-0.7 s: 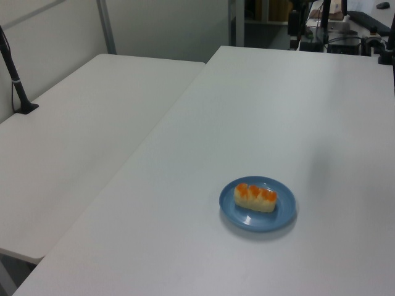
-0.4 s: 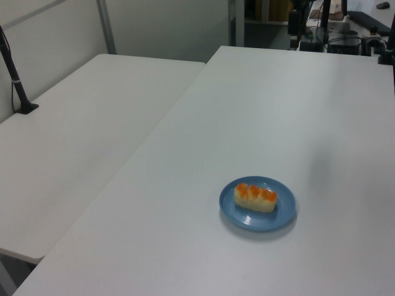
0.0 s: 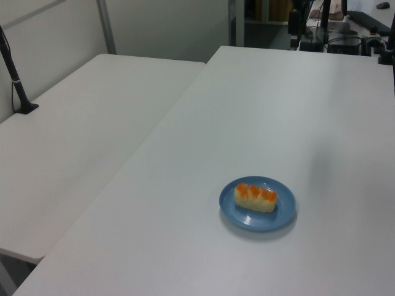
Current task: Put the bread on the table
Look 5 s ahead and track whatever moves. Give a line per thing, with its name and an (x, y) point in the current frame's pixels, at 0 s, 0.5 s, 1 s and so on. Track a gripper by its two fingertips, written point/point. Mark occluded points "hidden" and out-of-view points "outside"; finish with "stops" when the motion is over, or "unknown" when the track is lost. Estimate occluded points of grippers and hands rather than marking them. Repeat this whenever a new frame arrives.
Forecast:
bread loaf with orange top: (255, 198) (255, 198) (255, 198) (255, 198) (255, 198) (255, 199) (255, 199) (258, 179) (263, 145) (269, 103) (279, 105)
gripper: (301, 35)/(295, 48) (298, 41)/(293, 52) (295, 68)/(288, 82) (277, 129)/(272, 147) (263, 174)/(256, 195) (262, 191)/(255, 212) (260, 198)/(256, 209) (258, 191)/(256, 199) (268, 146)/(266, 153) (272, 105)/(271, 110) (283, 104)/(282, 109)

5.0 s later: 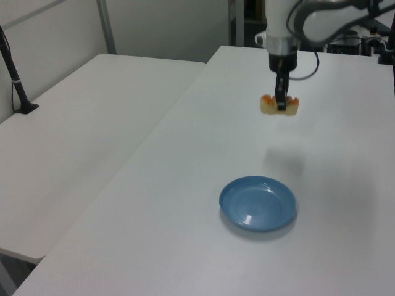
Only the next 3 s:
bread loaf with orange top: (279, 105) (276, 128) (274, 139) stops
gripper: (283, 105)/(282, 110) (280, 130)/(278, 136) (279, 130)/(275, 145) (274, 112)/(269, 127) (280, 72)/(275, 86) (298, 42)/(291, 55) (301, 39)/(295, 52)

